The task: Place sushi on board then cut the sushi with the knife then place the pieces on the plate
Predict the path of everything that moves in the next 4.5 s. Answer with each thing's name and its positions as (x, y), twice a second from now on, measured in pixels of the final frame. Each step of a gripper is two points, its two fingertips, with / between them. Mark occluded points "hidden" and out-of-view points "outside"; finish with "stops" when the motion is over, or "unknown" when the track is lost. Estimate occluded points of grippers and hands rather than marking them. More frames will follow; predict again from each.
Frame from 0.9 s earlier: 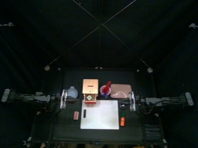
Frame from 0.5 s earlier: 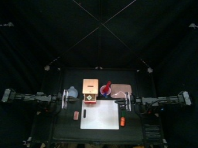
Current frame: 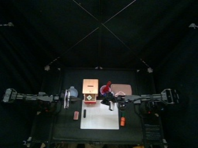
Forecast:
robot's left gripper: (78, 99)/(78, 99) (78, 99)/(78, 99) (75, 92)/(75, 93) (75, 91)/(75, 91) stops
robot's right gripper: (103, 102)/(103, 102) (97, 102)/(97, 102) (93, 99)/(94, 97) (88, 101)/(92, 96) (88, 98)/(92, 93) (88, 99)/(93, 94) (88, 99)/(93, 94) (88, 99)/(92, 95) (87, 100)/(91, 96) (91, 101)/(94, 96)

